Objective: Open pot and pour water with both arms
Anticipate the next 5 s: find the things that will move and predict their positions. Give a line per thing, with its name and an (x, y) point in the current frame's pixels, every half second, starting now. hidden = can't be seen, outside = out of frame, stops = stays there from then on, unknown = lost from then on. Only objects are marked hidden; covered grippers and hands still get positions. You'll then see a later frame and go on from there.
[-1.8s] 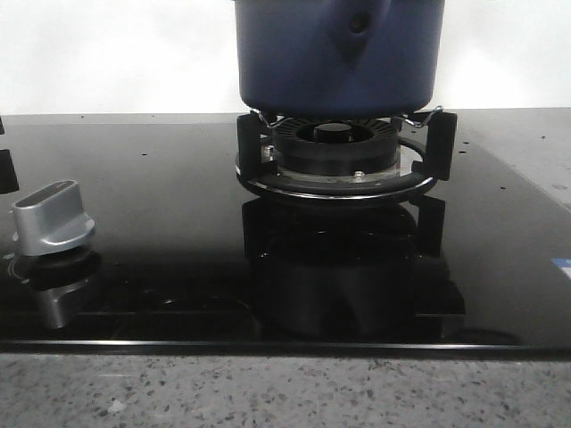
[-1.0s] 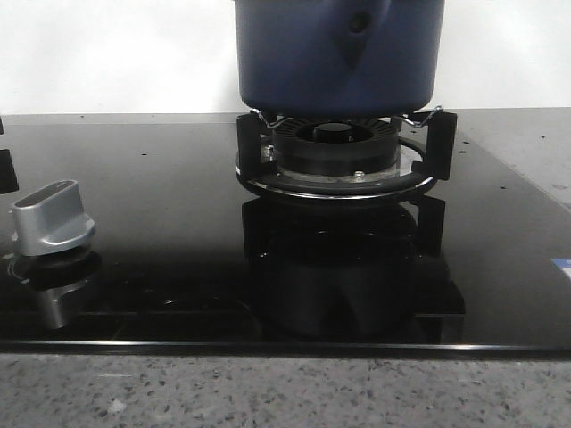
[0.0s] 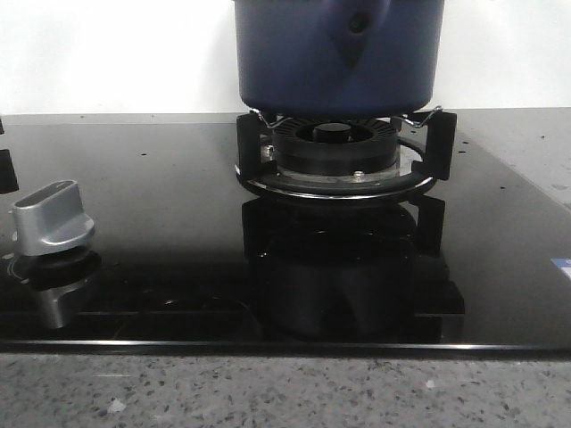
blue bowl: hidden hidden hidden hidden hidden hidden hidden hidden hidden (563, 78) (563, 96)

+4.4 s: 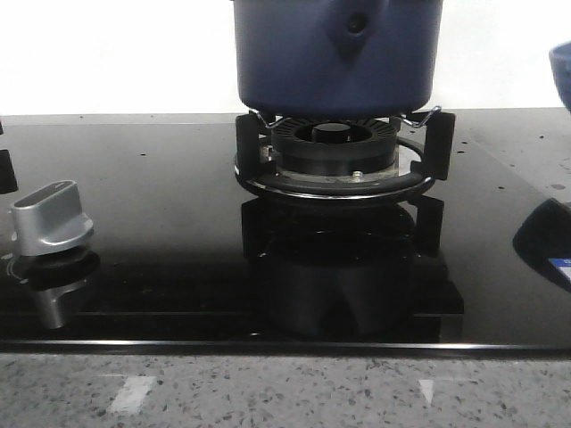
blue bowl: (563, 75) (563, 93) (563, 111) (563, 118) stops

